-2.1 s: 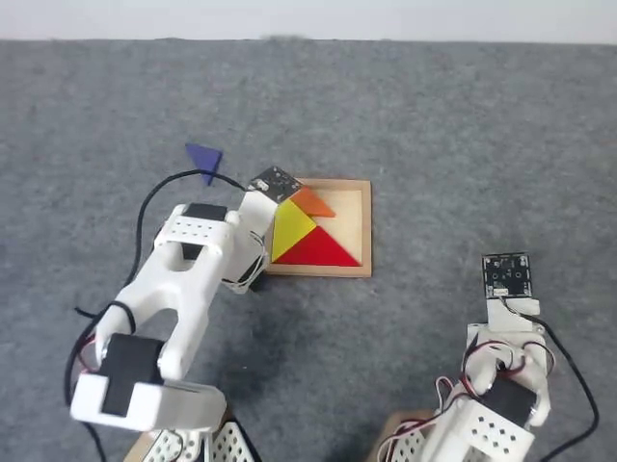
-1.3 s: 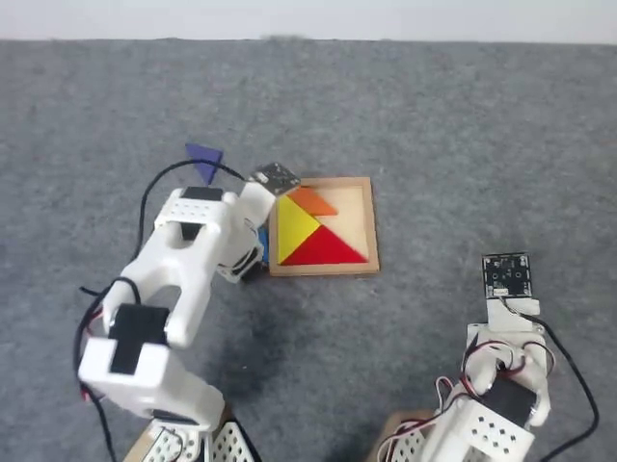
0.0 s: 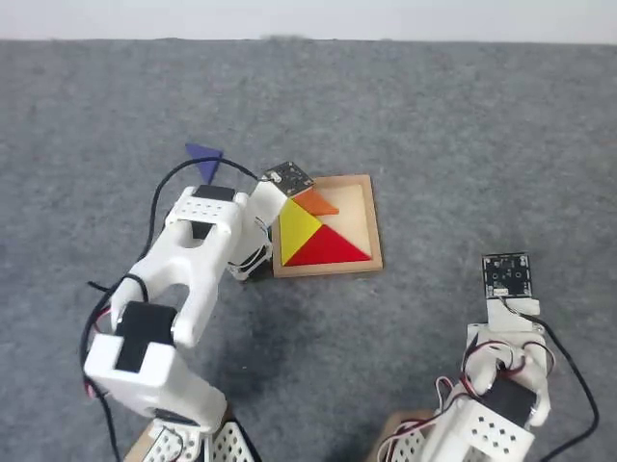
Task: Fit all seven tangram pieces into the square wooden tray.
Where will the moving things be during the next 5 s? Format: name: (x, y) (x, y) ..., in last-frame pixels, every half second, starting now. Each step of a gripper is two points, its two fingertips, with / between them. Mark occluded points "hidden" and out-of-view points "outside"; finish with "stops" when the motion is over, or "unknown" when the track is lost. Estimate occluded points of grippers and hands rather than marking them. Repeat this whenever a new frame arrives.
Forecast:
small brown triangle: hidden hidden hidden hidden hidden hidden (345, 211) (344, 212) (342, 217) (338, 218) (333, 218)
left gripper: (238, 257)/(256, 274) (242, 259)/(258, 274) (258, 241)/(273, 257) (288, 225)/(303, 241) (340, 211)/(355, 226) (327, 202)/(341, 218) (327, 198)/(341, 214) (331, 198)/(345, 213) (334, 203)/(350, 218) (327, 201)/(343, 217) (320, 200)/(335, 215)

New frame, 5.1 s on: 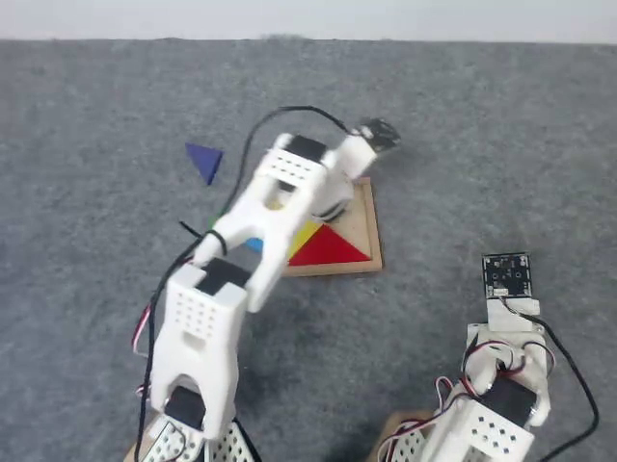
square wooden tray: (326, 226) (326, 226) (326, 226) (320, 226) (309, 224) stops
large yellow triangle: (294, 226) (294, 226) (294, 226) hidden (279, 225) stops
large red triangle: (326, 250) (326, 250) (326, 250) (320, 249) (310, 247) stops
orange parallelogram: hidden (309, 201) hidden hidden hidden hidden hidden (293, 196) stops
small brown triangle: (332, 218) (332, 218) hidden hidden (317, 215) (317, 215) (317, 215) (317, 215) (317, 215) (317, 215) (323, 212)
small light blue triangle: (262, 244) (262, 244) hidden hidden (249, 242) stops
left gripper: (318, 199)/(334, 215) (297, 189)/(313, 203) (334, 210)/(348, 225) (322, 213)/(337, 228) (303, 210)/(317, 225) (292, 202)/(308, 218) (255, 196)/(273, 206) (183, 238)/(204, 244) (140, 281)/(163, 282) (133, 282)/(156, 281) (133, 281)/(155, 280)
right gripper: (479, 334)/(492, 334) (479, 334)/(492, 334) (479, 334)/(492, 334) (479, 334)/(492, 334) (479, 334)/(492, 334) (479, 334)/(492, 334) (477, 334)/(489, 333) (469, 328)/(482, 326) (421, 261)/(433, 255) (346, 213)/(357, 206) (341, 201)/(351, 194)

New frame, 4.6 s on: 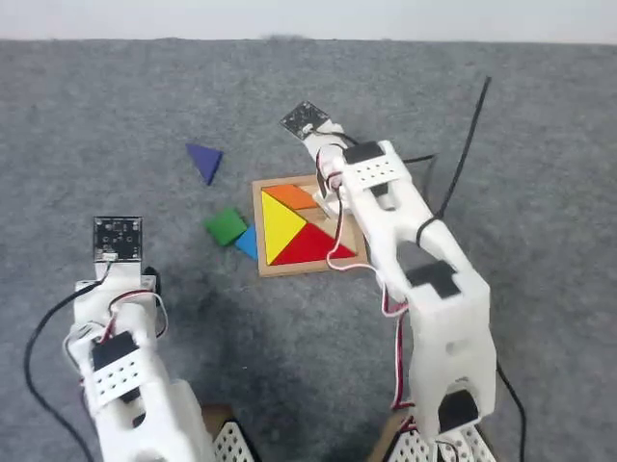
square wooden tray: (309, 224) (313, 225) (333, 249) (366, 300) (370, 298) stops
large yellow triangle: (279, 225) (284, 223) (301, 249) (335, 301) (338, 299) stops
large red triangle: (310, 247) (312, 249) (334, 274) (368, 328) (373, 325) stops
orange parallelogram: (293, 196) (299, 196) (316, 219) (349, 269) stops
small brown triangle: (317, 215) (324, 212) (341, 234) (376, 284) (379, 281) (380, 279) (380, 279) hidden hidden hidden hidden
right gripper: (331, 205)/(340, 197) (344, 200)/(354, 193) (369, 221)/(380, 217) (406, 268)/(416, 264) (406, 267)/(417, 263) (392, 271)/(404, 267) (383, 274)/(397, 270) (380, 279)/(397, 273) (373, 287)/(393, 277) (374, 292)/(391, 278) (379, 295)/(389, 276)

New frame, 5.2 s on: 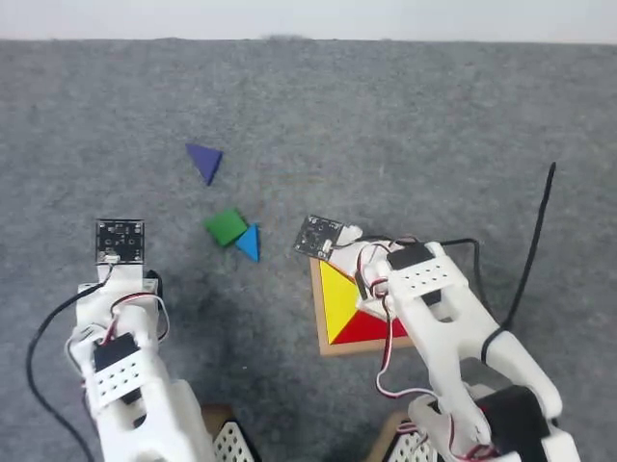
orange parallelogram: (352, 266) (352, 266) (358, 266) (358, 266) (358, 266) (368, 269) (371, 270) (374, 271) (377, 272) (383, 289) (391, 295)
right gripper: (380, 295)/(387, 276) (391, 292)/(402, 274) (485, 269)/(501, 259) (474, 268)/(494, 255) (370, 268)/(384, 259) (380, 272)/(390, 267) (381, 271)/(392, 266) (382, 270)/(393, 265) (384, 269)/(394, 264) (401, 295)/(412, 290) (391, 295)/(402, 288)

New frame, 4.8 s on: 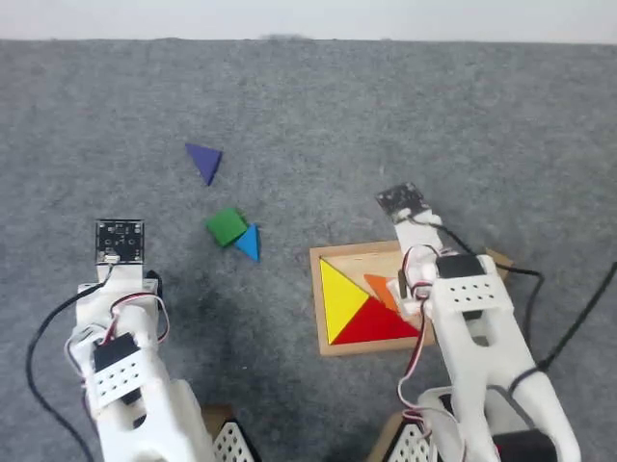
orange parallelogram: (389, 294) (394, 298) (400, 301) (406, 303) (407, 303) (407, 303) (407, 303) (407, 303) (407, 303) (407, 303) hidden
right gripper: (406, 304)/(416, 298) (369, 280)/(380, 273) (391, 287)/(402, 280) (413, 293)/(424, 287) (468, 275)/(487, 272) (486, 271)/(512, 268) (485, 274)/(510, 265) (486, 275)/(506, 265) (485, 275)/(504, 265) (443, 273)/(459, 261) (412, 280)/(413, 266)

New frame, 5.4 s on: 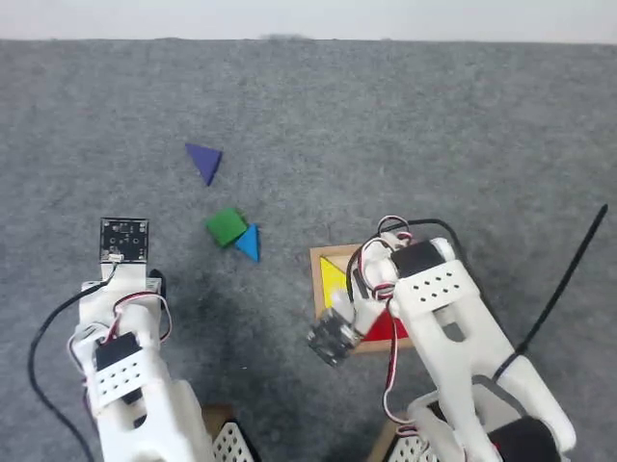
right gripper: (391, 287)/(379, 271) (388, 287)/(372, 274) (379, 278)/(373, 258) (360, 303)/(376, 287) (349, 292)/(364, 280) (358, 290)/(369, 283) (365, 293)/(376, 286) (369, 282)/(381, 276) (366, 270)/(377, 265) (365, 279)/(376, 274) (365, 290)/(377, 284)

